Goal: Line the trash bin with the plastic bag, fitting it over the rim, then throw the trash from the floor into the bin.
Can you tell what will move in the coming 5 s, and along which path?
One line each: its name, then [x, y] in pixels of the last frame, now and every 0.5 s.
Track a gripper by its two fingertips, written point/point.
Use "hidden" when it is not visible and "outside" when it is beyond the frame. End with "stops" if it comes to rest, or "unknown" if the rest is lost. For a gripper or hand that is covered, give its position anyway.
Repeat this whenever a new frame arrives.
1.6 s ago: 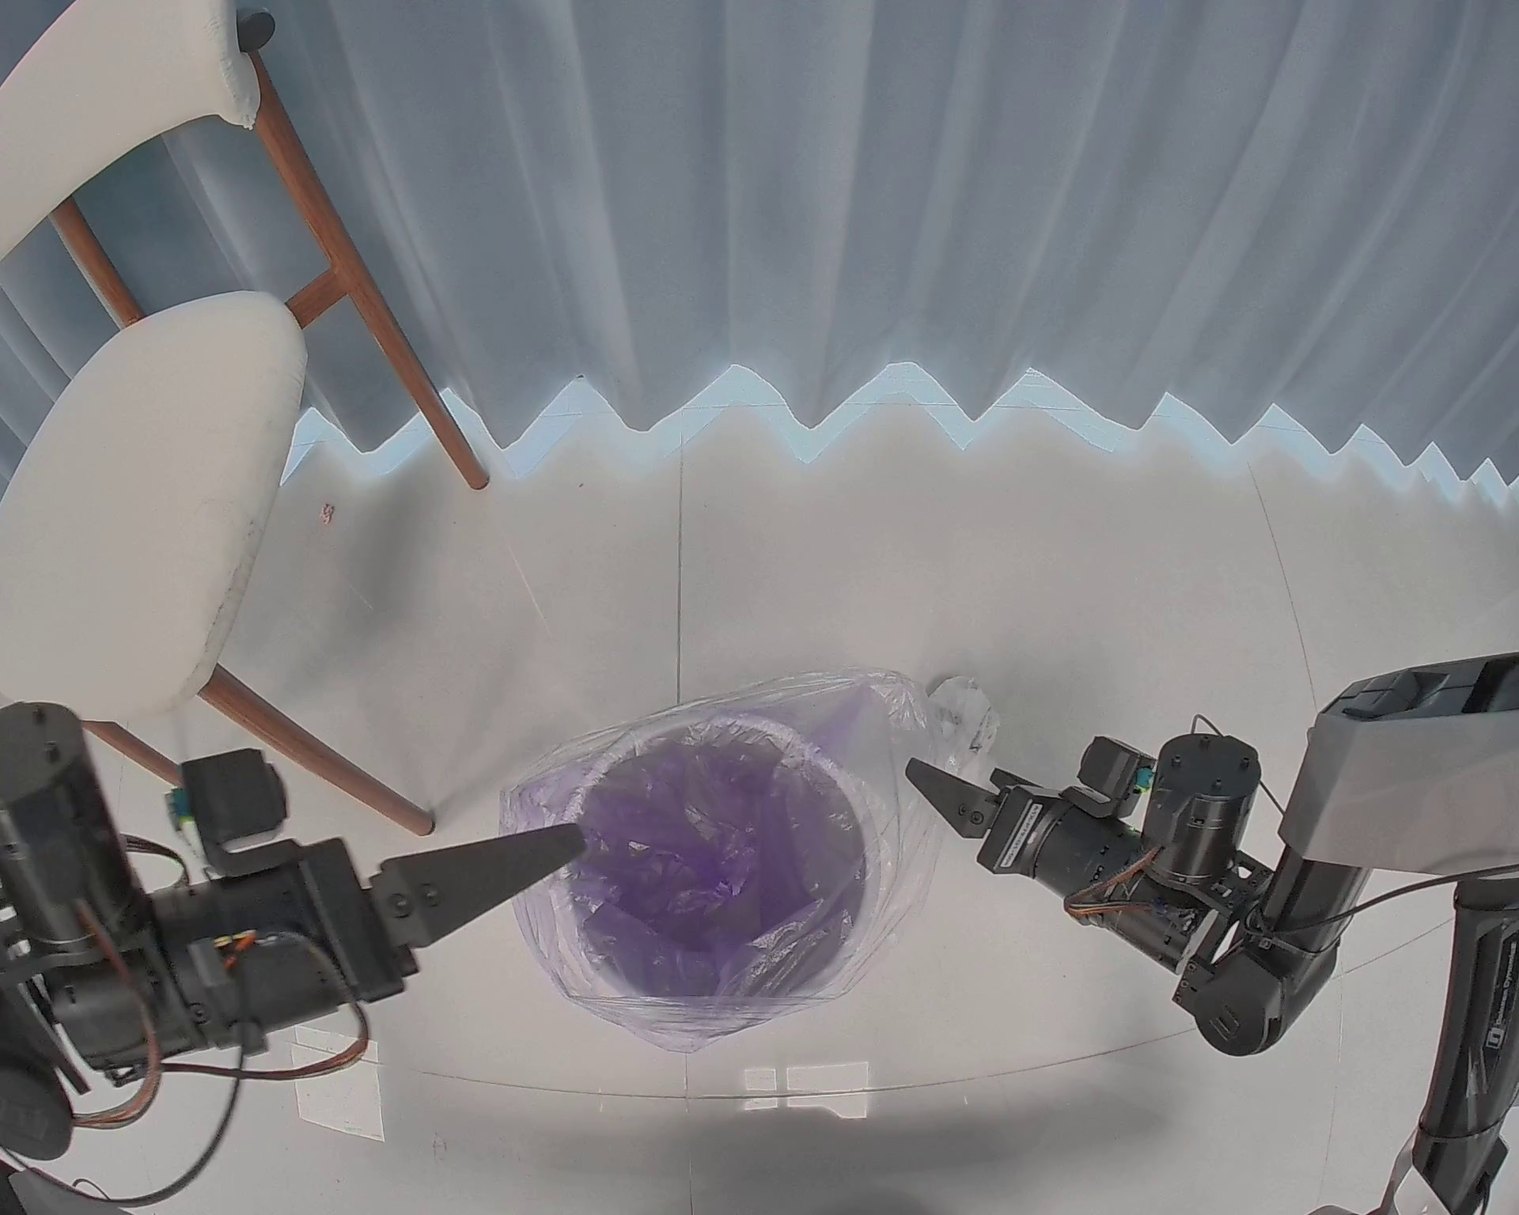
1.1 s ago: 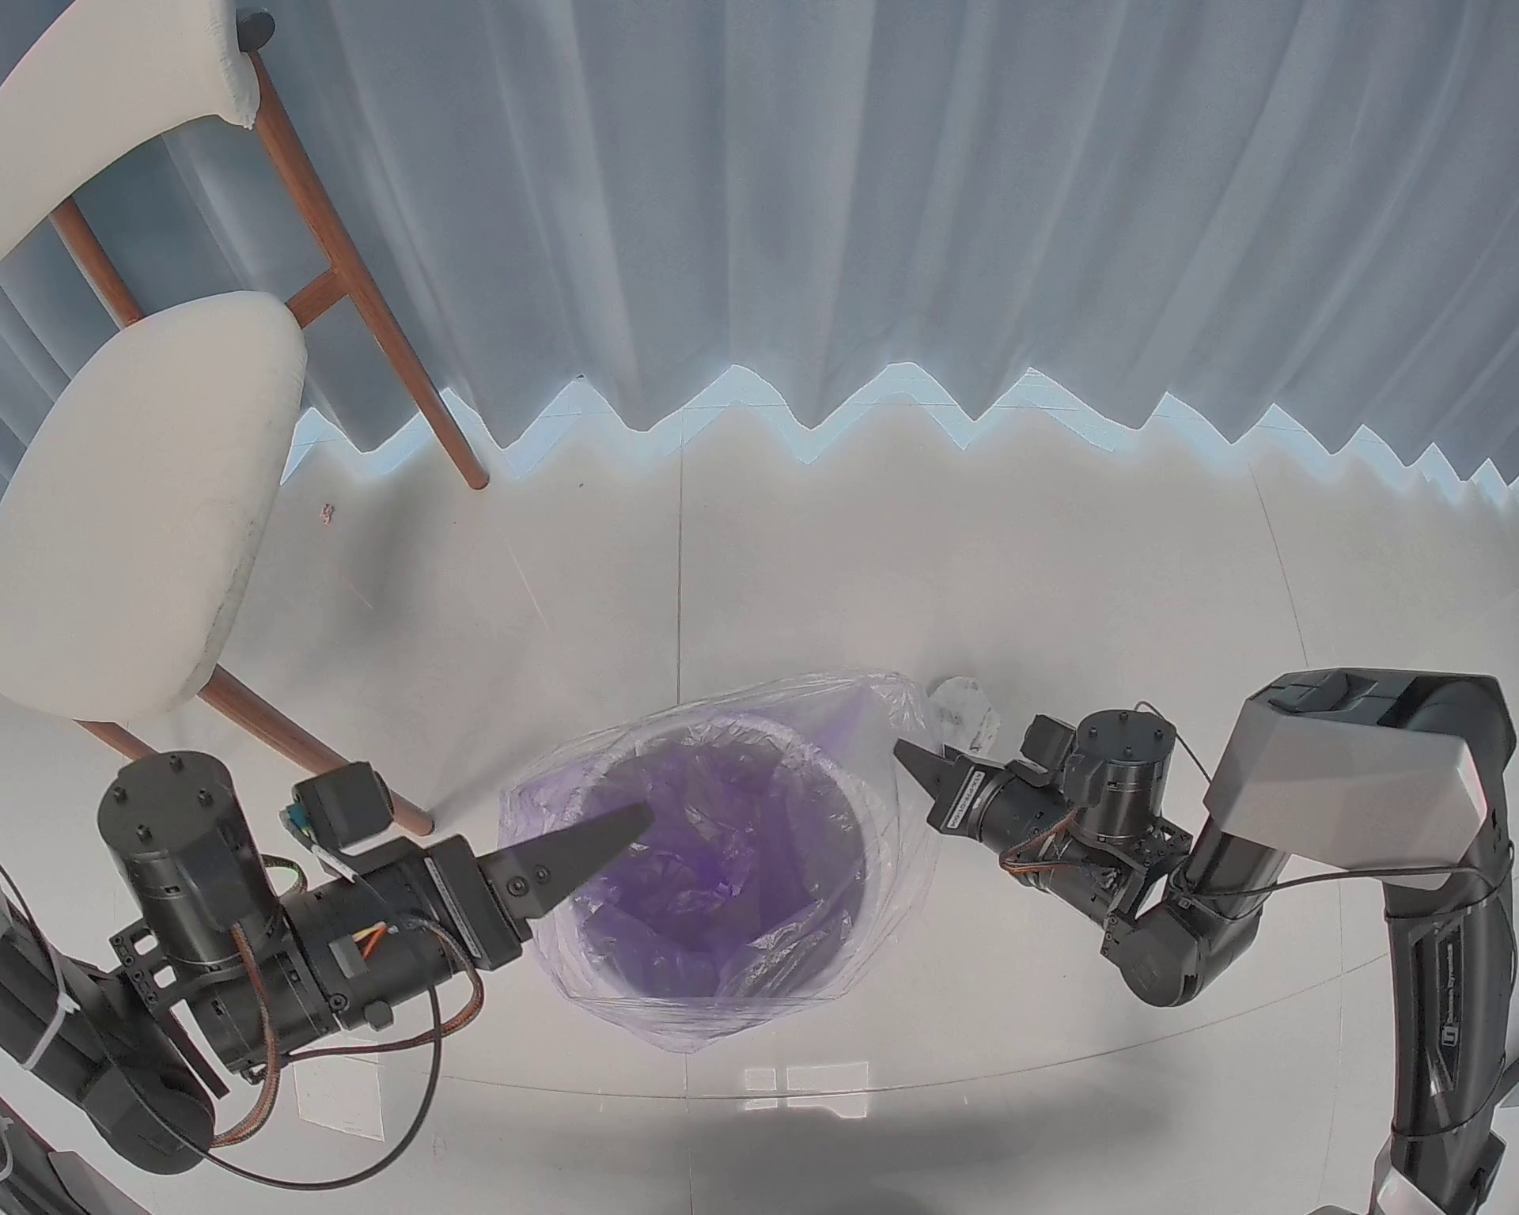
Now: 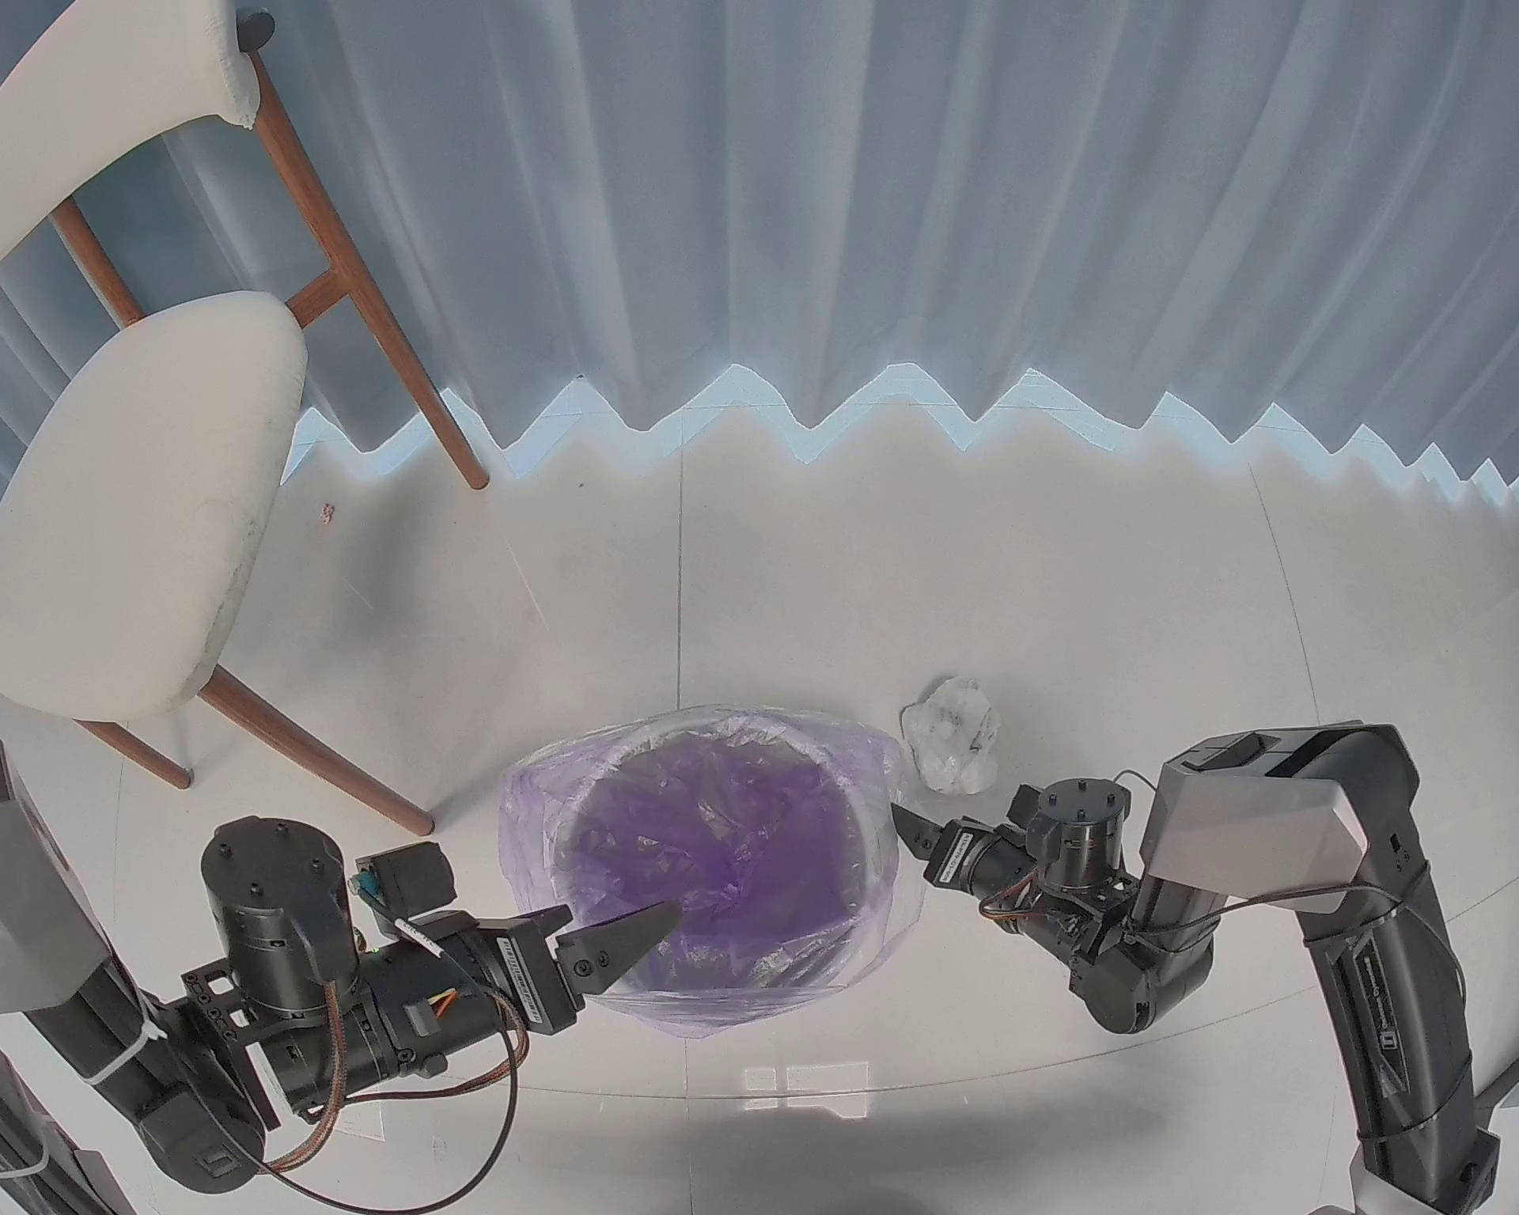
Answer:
robot's left gripper: [569, 915]/[673, 910] [563, 949]/[673, 944] [531, 1009]/[637, 990] [544, 999]/[645, 968] [563, 1010]/[568, 1008] [540, 1072]/[545, 1071] [516, 1041]/[521, 1042] [503, 1054]/[509, 1054] [499, 1019]/[505, 1020] [509, 1004]/[514, 1005] [476, 1002]/[539, 1020]
robot's right gripper: [893, 817]/[962, 832] [942, 774]/[1017, 799] [1006, 682]/[1076, 718] [1018, 651]/[1087, 688] [1017, 648]/[1086, 684] [1014, 647]/[1083, 683] [1020, 650]/[1088, 686] [966, 758]/[1040, 777] [963, 756]/[1037, 776] [962, 761]/[1037, 780] [954, 775]/[1030, 792]

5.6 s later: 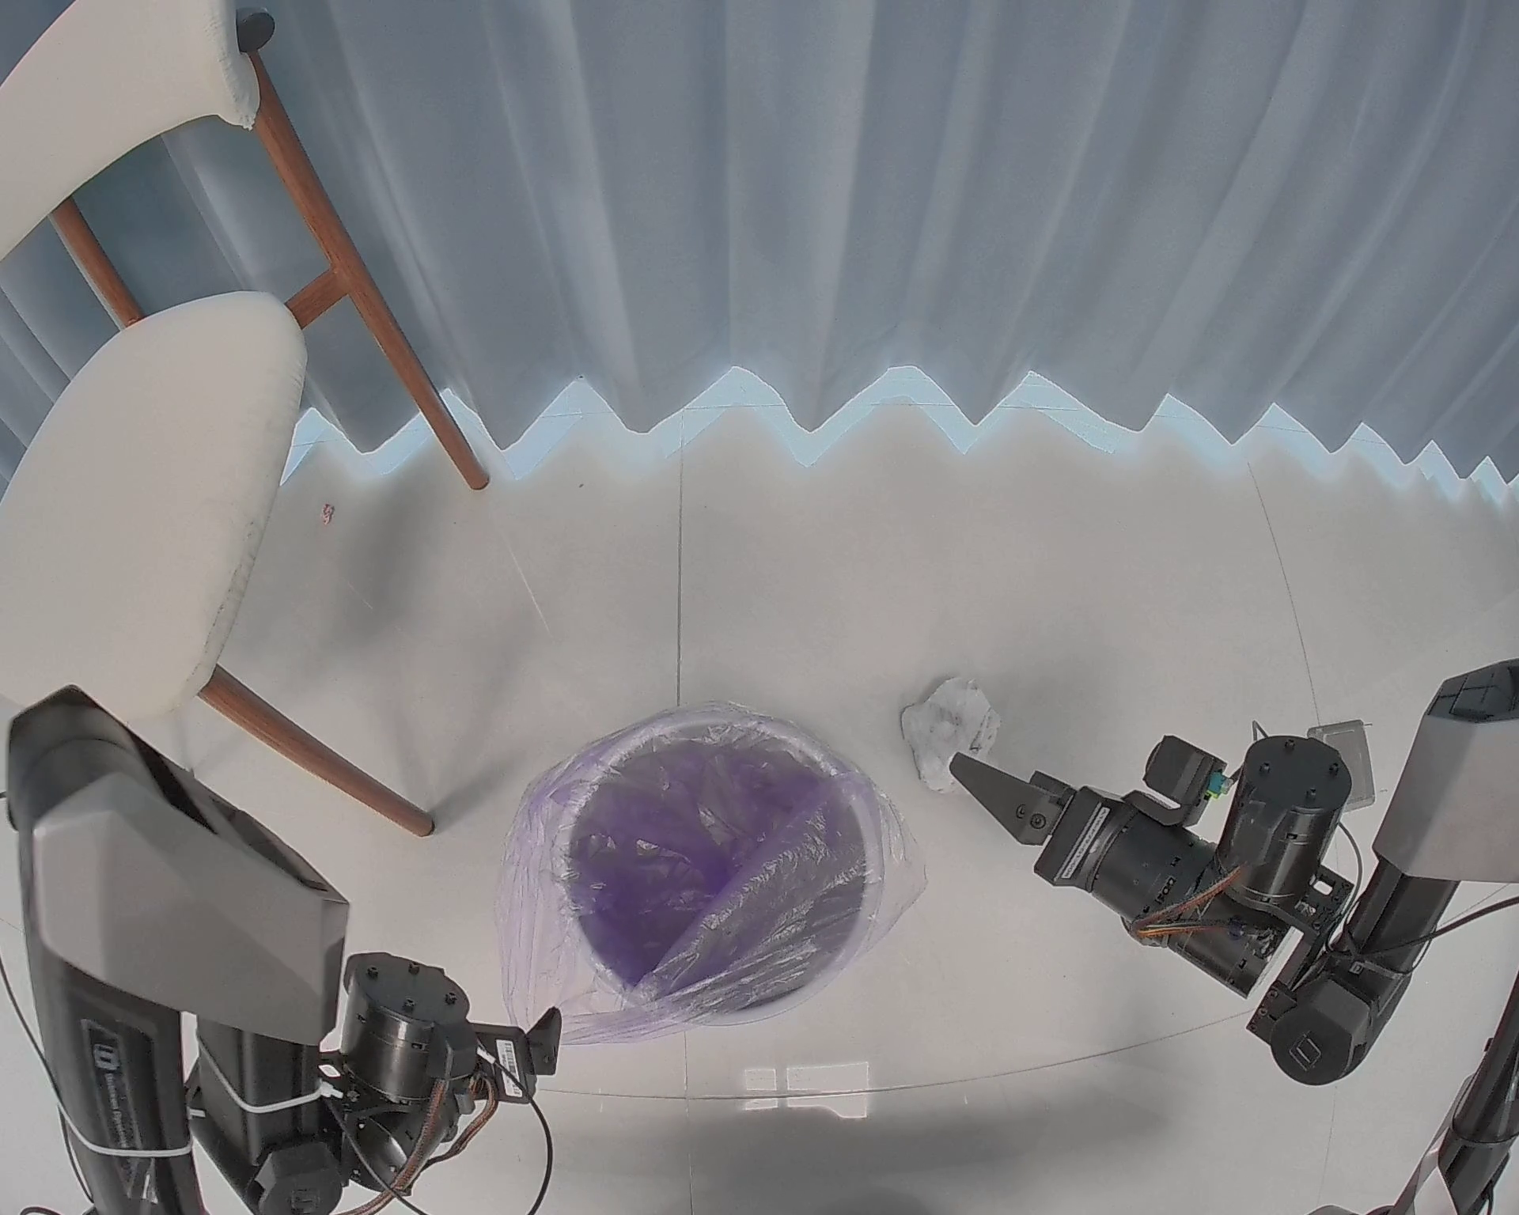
robot's left gripper: [428, 1006]/[549, 1018] [378, 865]/[495, 856] [409, 795]/[514, 777] [433, 811]/[534, 796] [429, 822]/[525, 812] [422, 823]/[519, 815] [412, 736]/[523, 726] [367, 302]/[482, 209] [235, 198]/[299, 50] [218, 207]/[276, 62] [222, 217]/[280, 73]
robot's right gripper: [956, 774]/[1032, 792] [957, 773]/[1032, 791] [958, 767]/[1033, 785] [954, 772]/[1030, 789] [952, 776]/[1029, 792] [950, 784]/[1027, 800] [947, 797]/[1024, 813] [902, 924]/[981, 931] [717, 1017]/[813, 1036] [686, 1002]/[782, 1027] [685, 963]/[779, 995]

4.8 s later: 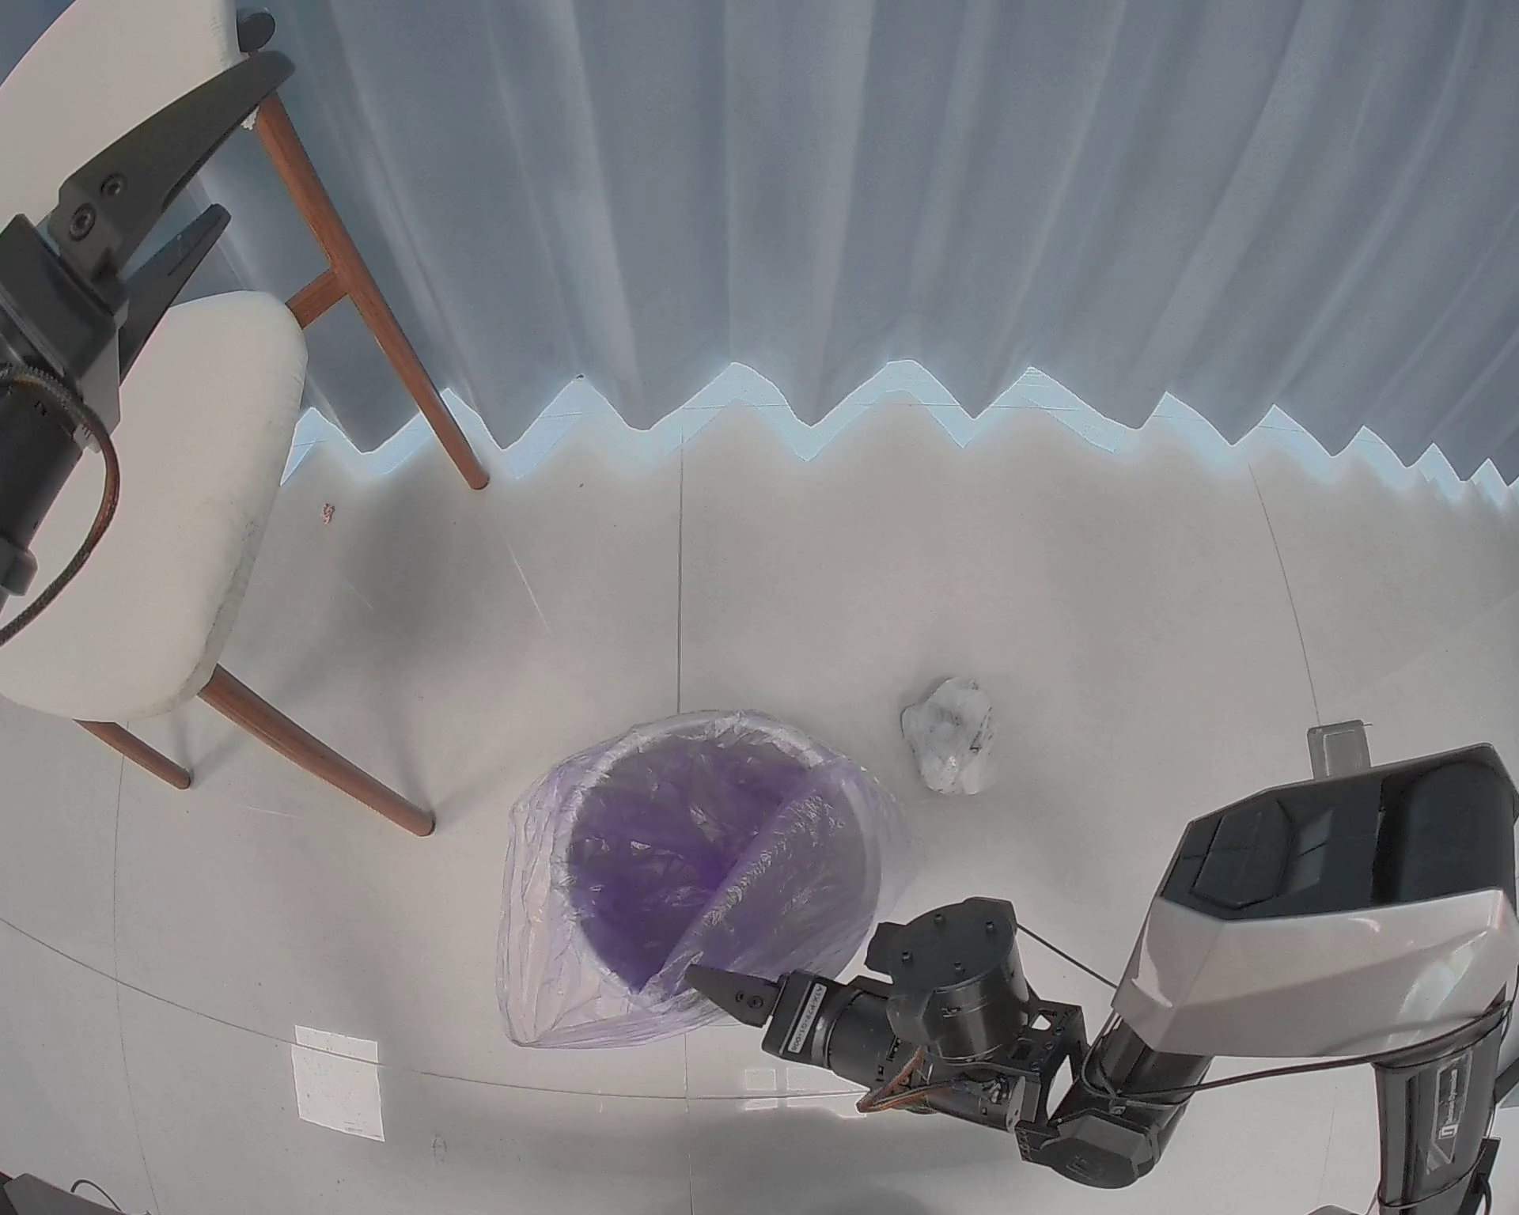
purple plastic bag: [695, 880] [691, 880] [695, 880] [704, 890] [713, 900] stops
robot's left gripper: [219, 214]/[277, 70] [224, 218]/[283, 75] [224, 219]/[284, 77] [231, 227]/[290, 88] [232, 231]/[292, 93] [231, 232]/[292, 97] [228, 236]/[293, 108] [224, 238]/[287, 110] [225, 239]/[288, 111] [244, 253]/[308, 131] [239, 248]/[300, 123]
robot's right gripper: [692, 982]/[788, 1012] [687, 945]/[766, 974] [758, 973]/[763, 975] [849, 1042]/[855, 1043] [866, 1069]/[872, 1069] [875, 1095]/[881, 1094] [879, 1098]/[885, 1097] [817, 1099]/[930, 1085] [845, 1044]/[950, 1030] [881, 1091]/[887, 1089] [884, 1005]/[889, 1003]

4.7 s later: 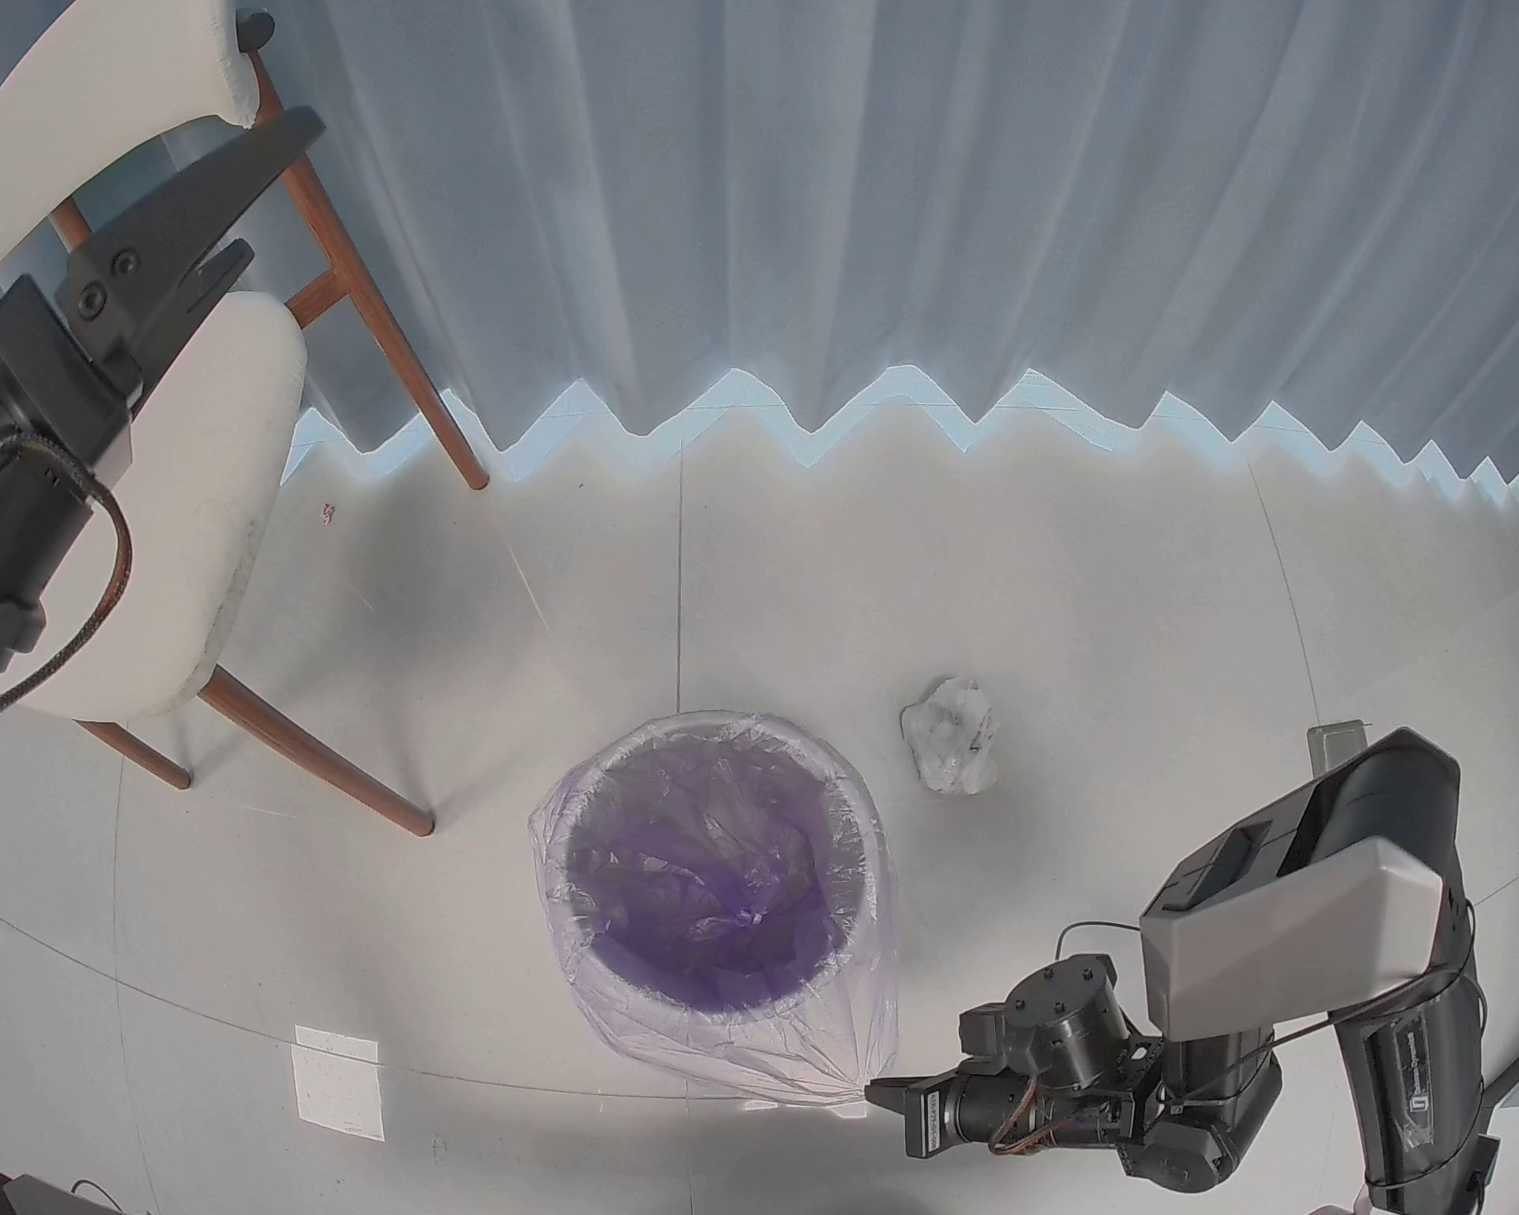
purple plastic bag: [717, 907] [717, 907] [717, 907] [717, 907] [718, 907] [713, 907] [669, 912] [625, 917] [608, 918] stops
crumpled white paper: [952, 733] [952, 733] [952, 733] [952, 733] [952, 733] [948, 734] [915, 739] [882, 743] [869, 745] stops
robot's left gripper: [242, 248]/[305, 125] [242, 251]/[299, 123] [244, 227]/[262, 65] [252, 220]/[246, 46] [273, 244]/[262, 83] [261, 295]/[213, 178] [239, 310]/[190, 201] [216, 330]/[184, 229] [208, 328]/[171, 228] [212, 336]/[174, 238] [220, 347]/[183, 250]
robot's right gripper: [874, 1099]/[879, 1097] [920, 892]/[937, 892] [1027, 533]/[1076, 600] [1173, 321]/[1144, 436] [1072, 524]/[1132, 577] [988, 709]/[1074, 712] [947, 728]/[1034, 728] [920, 726]/[1006, 728] [878, 729]/[964, 730] [841, 735]/[926, 735] [842, 806]/[925, 803]

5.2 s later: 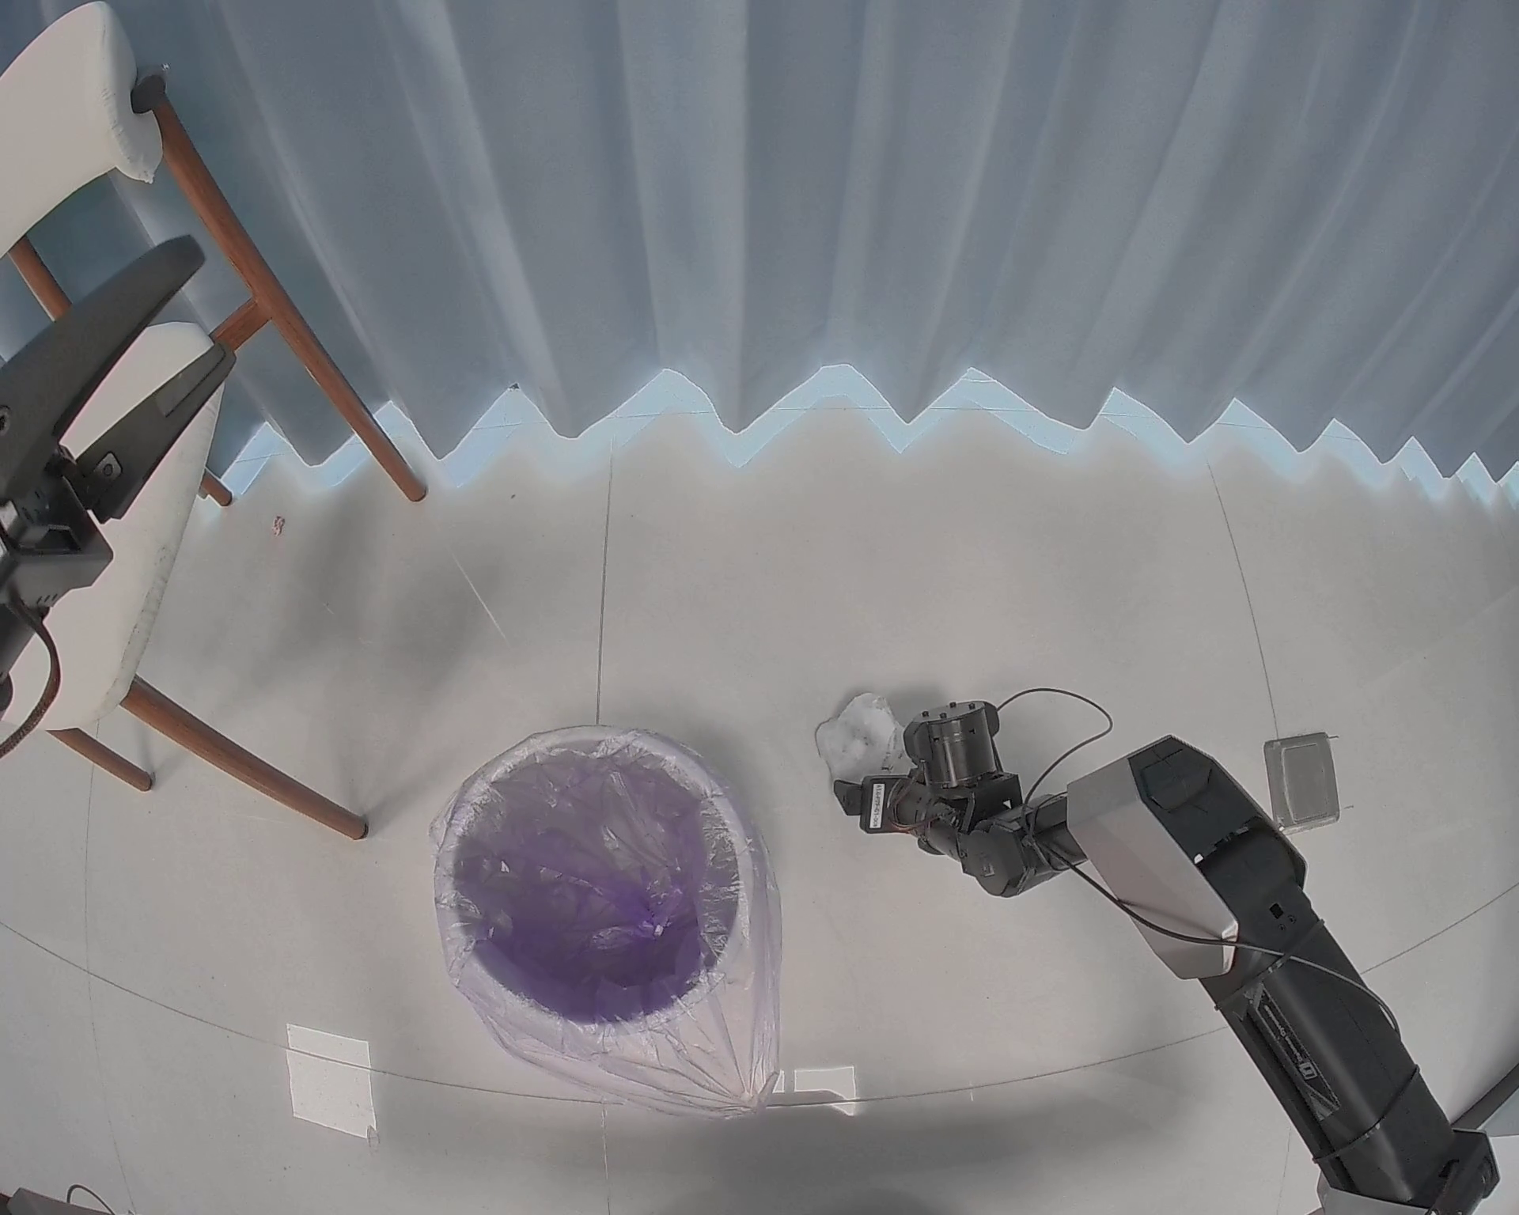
purple plastic bag: [608, 918] [608, 918] [608, 918] [608, 918] [617, 920] [662, 931] [706, 941] [734, 950] [737, 958] [748, 963] [764, 967]
crumpled white paper: [866, 747] [864, 675] [894, 651] [900, 638] [776, 706] [753, 758] [731, 811] [725, 859] [744, 900] [755, 919] [760, 925]
robot's left gripper: [222, 349]/[185, 252] [226, 351]/[185, 255] [224, 348]/[180, 251] [229, 351]/[180, 254] [192, 351]/[175, 260] [252, 439]/[262, 345] [288, 447]/[341, 375] [305, 460]/[359, 392] [329, 482]/[383, 421] [334, 490]/[389, 432] [339, 493]/[394, 437]
robot's right gripper: [843, 806]/[924, 803] [872, 685]/[885, 686] [915, 707]/[928, 708] [951, 678]/[966, 678] [795, 793]/[813, 788] [759, 885]/[776, 878] [732, 913]/[749, 907] [781, 909]/[797, 903] [791, 962]/[806, 955] [745, 982]/[841, 939] [734, 965]/[840, 918]

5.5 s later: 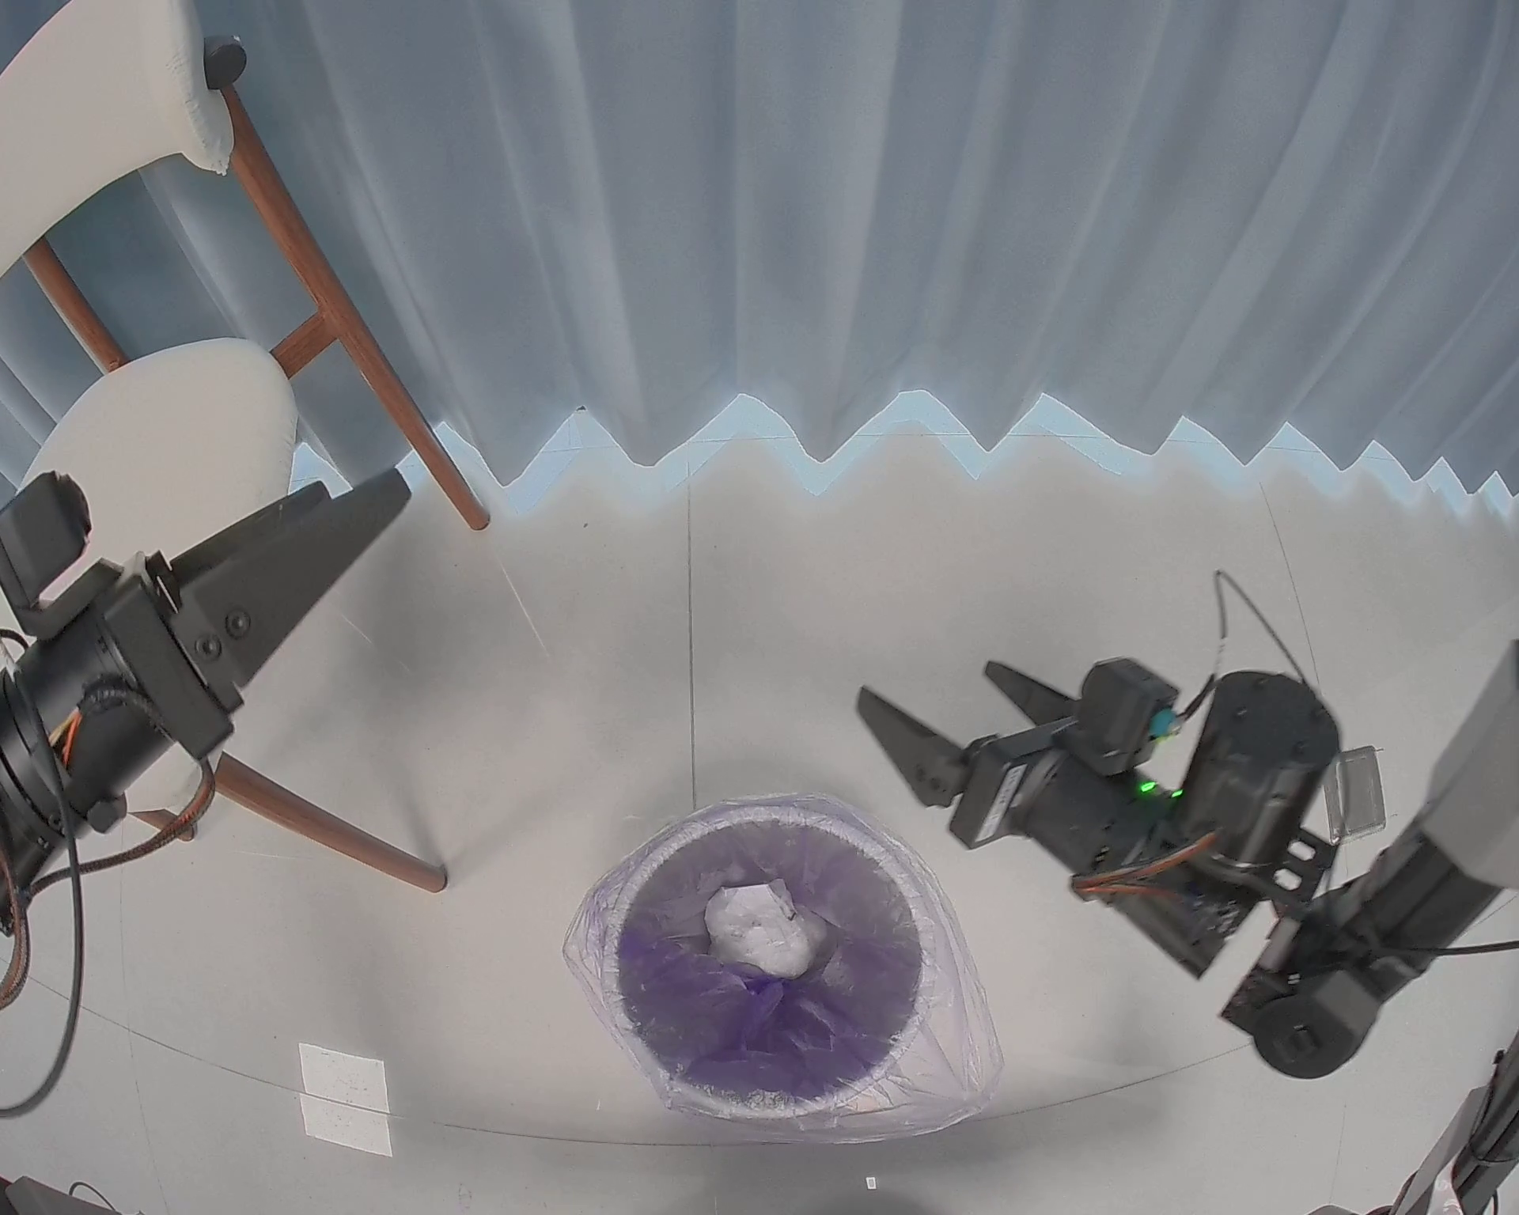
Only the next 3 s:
robot's left gripper: [321, 494]/[393, 491] [243, 656]/[327, 734] [141, 941]/[245, 1048] [106, 1035]/[222, 1098] [102, 1037]/[218, 1110] stops
robot's right gripper: [865, 708]/[986, 683] [1241, 718]/[1327, 690] [1400, 938]/[1474, 879] [1399, 1035]/[1477, 967] stops

